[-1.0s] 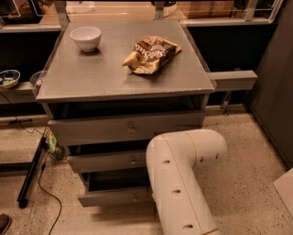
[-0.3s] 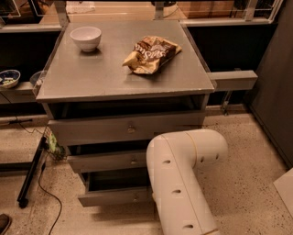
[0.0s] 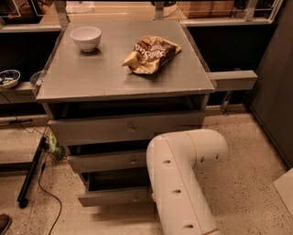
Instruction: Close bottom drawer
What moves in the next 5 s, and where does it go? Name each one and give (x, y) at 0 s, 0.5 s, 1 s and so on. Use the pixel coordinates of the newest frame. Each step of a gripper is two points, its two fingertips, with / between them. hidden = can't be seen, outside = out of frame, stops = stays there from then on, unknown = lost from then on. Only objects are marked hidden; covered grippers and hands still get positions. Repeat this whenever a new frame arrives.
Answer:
robot gripper: (152, 196)/(174, 194) (146, 201)/(169, 194) (141, 204)/(166, 193) (148, 200)/(165, 195) (153, 196)/(164, 195) (153, 194)/(161, 193) (152, 191)/(158, 191) (150, 190)/(156, 189) (149, 188)/(155, 188) stops

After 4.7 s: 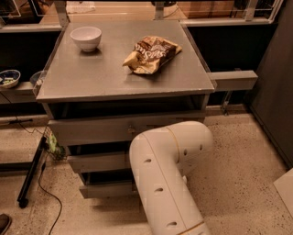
robot gripper: (148, 187)/(154, 187) (148, 187)/(153, 186) (147, 186)/(153, 185) (147, 185)/(153, 184) (147, 185)/(153, 184) (147, 185)/(153, 184) (147, 185)/(153, 184) (141, 185)/(147, 184) (138, 184)/(144, 183) (137, 182)/(142, 181) (137, 181)/(142, 180)

